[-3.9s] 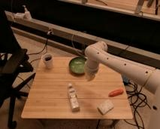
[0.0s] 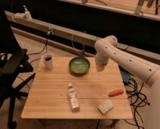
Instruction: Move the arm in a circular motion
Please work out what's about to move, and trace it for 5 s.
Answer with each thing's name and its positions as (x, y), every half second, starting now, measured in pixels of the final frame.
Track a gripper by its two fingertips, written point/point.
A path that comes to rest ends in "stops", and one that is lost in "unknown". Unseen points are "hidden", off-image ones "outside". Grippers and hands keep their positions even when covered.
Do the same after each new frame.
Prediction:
robot gripper: (99, 72)/(98, 69) (89, 73)/(89, 70) (80, 74)/(79, 71) (78, 76)/(77, 73) (79, 78)/(77, 75) (80, 79)/(79, 75) (85, 78)/(83, 75) (89, 77)/(87, 74) (93, 77)/(92, 73) (97, 76)/(96, 72) (101, 76)/(100, 72)

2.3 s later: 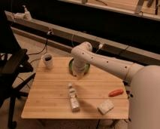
robot gripper: (79, 79)/(77, 76) (83, 78)/(81, 75) (87, 78)/(86, 74) (91, 77)/(90, 73) (96, 77)/(94, 73) (100, 76)/(98, 72) (104, 75)/(102, 71) (108, 75)/(107, 70) (106, 74)/(104, 70) (103, 74)/(102, 70) (101, 73)/(99, 69)

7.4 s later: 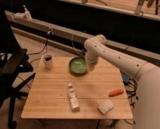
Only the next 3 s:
robot gripper: (89, 71)/(88, 68) (96, 83)/(96, 80) (109, 83)/(108, 80) (115, 73)/(114, 71) (111, 71)/(111, 69) (110, 72)/(110, 69) (106, 76)/(105, 74)

